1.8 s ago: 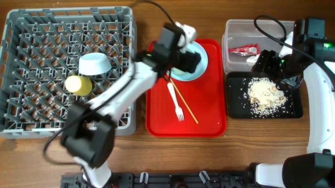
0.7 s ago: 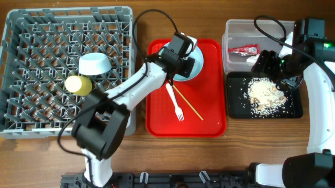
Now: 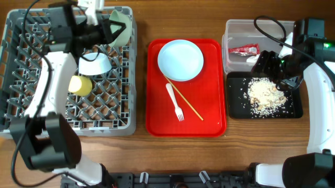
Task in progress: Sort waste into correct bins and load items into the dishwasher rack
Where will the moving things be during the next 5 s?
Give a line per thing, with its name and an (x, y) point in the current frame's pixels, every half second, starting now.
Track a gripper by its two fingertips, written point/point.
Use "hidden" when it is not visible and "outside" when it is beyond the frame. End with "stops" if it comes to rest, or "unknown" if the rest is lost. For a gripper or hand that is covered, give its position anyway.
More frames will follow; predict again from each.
pale green bowl: (120, 28) (112, 35) (103, 38) (94, 40) (93, 41) (94, 42) (96, 44) hidden hidden (96, 49) (96, 49)
robot's left gripper: (126, 26)/(126, 26) (112, 33)/(112, 33) (102, 36)/(102, 35) (74, 42)/(75, 34) (51, 30)/(55, 23) (88, 42)/(104, 33) (80, 41)/(102, 33) (88, 38)/(109, 31) (134, 67)/(157, 63) (158, 98)/(184, 91) (165, 112)/(187, 108)

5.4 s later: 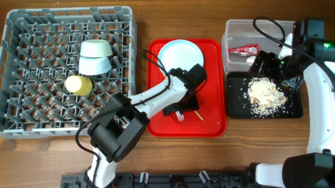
white plastic fork: (175, 102) (175, 102) (175, 102) (177, 102) (180, 102) (182, 103) (181, 99) (167, 91) (145, 81) (127, 74) (128, 74)
wooden chopstick: (183, 97) (183, 97) (183, 97) (186, 94) (191, 89) (189, 85) stops
robot's left gripper: (170, 113)/(190, 109) (171, 115)/(185, 113) (175, 114)/(182, 113) (176, 113)/(182, 112) (178, 111)/(181, 111) (179, 110)/(179, 110) (178, 110)/(178, 110) (154, 75)/(154, 75) (120, 69)/(120, 69) (123, 71)/(137, 65) (171, 77)/(184, 71)

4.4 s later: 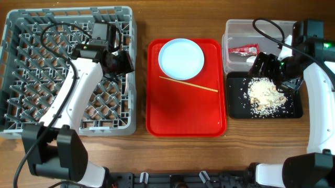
light blue plate: (181, 59) (181, 59) (181, 59) (181, 59) (181, 59) (181, 59) (182, 59) (185, 59) (187, 62) stops
wooden chopstick: (188, 84) (188, 84) (188, 84) (188, 84) (188, 84) (188, 84) (188, 87) (186, 95) (189, 104) (185, 97) (175, 87)
robot's left gripper: (119, 72)/(132, 67) (166, 72)/(179, 66) (180, 57)/(197, 48) (192, 85)/(208, 80) (186, 87)/(202, 82) (186, 87)/(201, 82) (181, 89)/(196, 85) (186, 94)/(187, 94) (190, 105)/(190, 105) (188, 99)/(188, 98) (180, 92)/(180, 92)

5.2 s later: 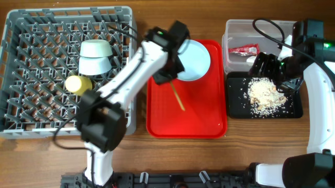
light blue plate: (187, 60) (187, 60) (187, 60) (187, 60) (187, 60) (187, 60) (187, 60) (187, 60) (187, 62) (179, 69) (162, 62)
wooden chopstick: (171, 83) (125, 59) (119, 55) (121, 58) (124, 61) (126, 66) stops
robot's left gripper: (168, 79)/(169, 79) (122, 52)/(122, 52) (120, 51)/(120, 51) (123, 54)/(123, 54) (125, 59)/(125, 59) (119, 59)/(132, 60) (125, 54)/(138, 54) (185, 51)/(200, 59) (190, 78)/(203, 87) (194, 84)/(194, 84) (195, 75)/(195, 75)

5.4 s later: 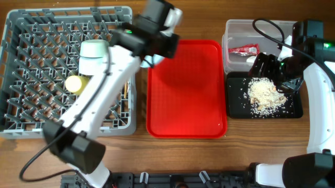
light blue plate: (147, 48) (128, 33) (128, 37) (125, 45) (126, 50) (126, 51) (127, 55) stops
robot's left gripper: (170, 44)/(170, 44) (136, 28)/(136, 28) (133, 30)/(133, 30) (123, 39)/(131, 36) (107, 46)/(130, 39) (87, 71)/(114, 60) (83, 84)/(111, 74) (78, 96)/(107, 86) (74, 111)/(103, 102) (75, 114)/(104, 106) (75, 115)/(104, 106)
robot's right gripper: (250, 73)/(276, 85) (250, 73)/(276, 85) (250, 73)/(276, 85) (250, 73)/(276, 85) (247, 70)/(273, 81) (209, 58)/(235, 58) (214, 75)/(241, 77) (228, 84)/(257, 83) (232, 88)/(262, 88) (225, 90)/(253, 91) (234, 86)/(263, 86)

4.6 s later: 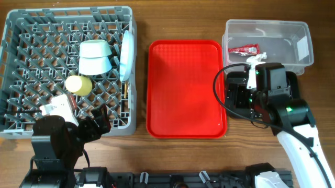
robot's left gripper: (75, 115)/(104, 106) (75, 115)/(104, 106) (76, 115)/(104, 106) (76, 115)/(104, 106) (75, 115)/(104, 106) (76, 115)/(104, 106) (75, 116)/(104, 107) (83, 107)/(109, 102) (84, 98)/(111, 96) (88, 100)/(115, 99) (88, 100)/(115, 99)
robot's right gripper: (226, 90)/(253, 91) (235, 89)/(264, 88) (236, 92)/(267, 87) (233, 97)/(263, 91) (230, 100)/(259, 93) stops

